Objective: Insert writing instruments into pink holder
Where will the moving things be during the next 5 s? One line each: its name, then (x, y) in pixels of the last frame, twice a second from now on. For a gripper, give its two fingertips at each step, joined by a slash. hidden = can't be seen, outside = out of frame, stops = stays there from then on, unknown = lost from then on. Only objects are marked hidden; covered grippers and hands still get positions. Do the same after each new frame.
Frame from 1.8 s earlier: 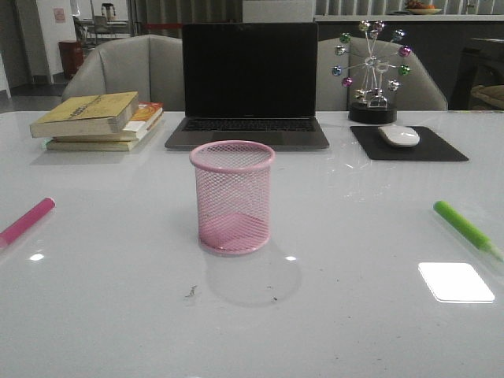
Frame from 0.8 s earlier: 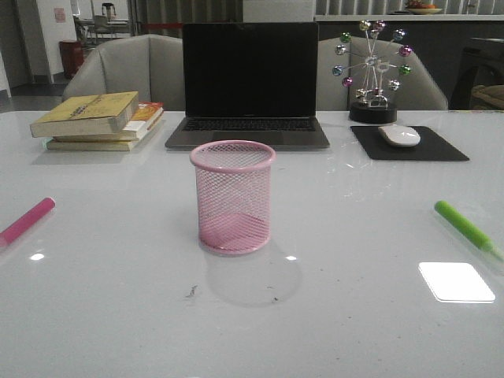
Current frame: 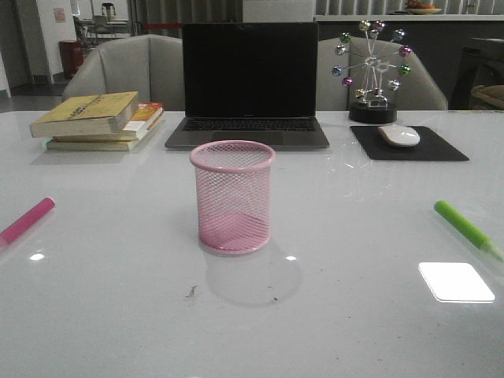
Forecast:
green marker pen: (469, 231) (469, 231) (469, 231) (469, 231) (469, 231) (471, 231) (476, 229) (409, 149) (301, 62) (253, 101) (227, 154)
robot's right gripper: outside outside outside (489, 204)/outside (453, 219)/(495, 217) (438, 230)/(476, 227) (443, 228)/(466, 226) (418, 119)/(442, 118) (278, 17)/(303, 16) (224, 31)/(249, 29) (207, 114)/(230, 107)

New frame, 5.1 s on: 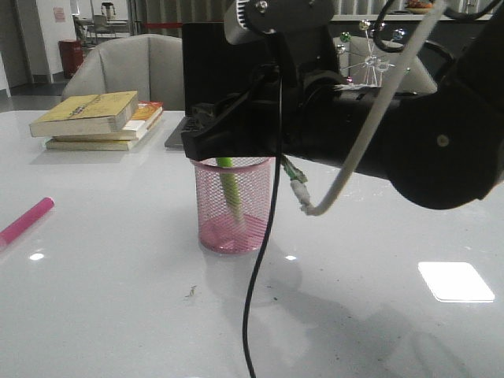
pink marker pen: (22, 225) (22, 225) (22, 225) (22, 225) (22, 225) (22, 225) (22, 225) (22, 225) (19, 226) (11, 225) (66, 74)
robot's left gripper: outside outside outside outside outside/(7, 151) outside/(40, 199) (25, 206)/(58, 210) (20, 208)/(53, 212) (23, 214)/(51, 219) (27, 216)/(43, 218) (84, 47)/(99, 46)
robot's right gripper: (204, 115)/(237, 106) (222, 58)/(263, 52) (367, 71)/(406, 61) (462, 91)/(497, 86) stops

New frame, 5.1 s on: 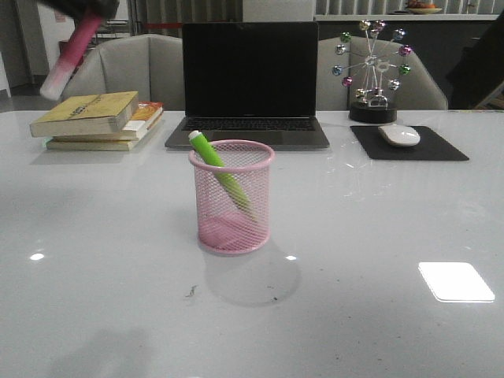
pink marker pen: (75, 49) (172, 40) (222, 84) (240, 142) (243, 176) (245, 183) stops
robot's left gripper: (95, 15)/(111, 13) outside (247, 45)/(265, 48) (265, 114)/(282, 120) (254, 98)/(294, 111) (212, 24)/(254, 33) outside outside outside outside outside
robot's right gripper: (461, 90)/(496, 86) (462, 90)/(497, 86) (462, 90)/(497, 86) (462, 90)/(497, 86) (462, 90)/(497, 86) (462, 90)/(497, 86) (462, 90)/(497, 86) (464, 86)/(498, 80) outside outside outside

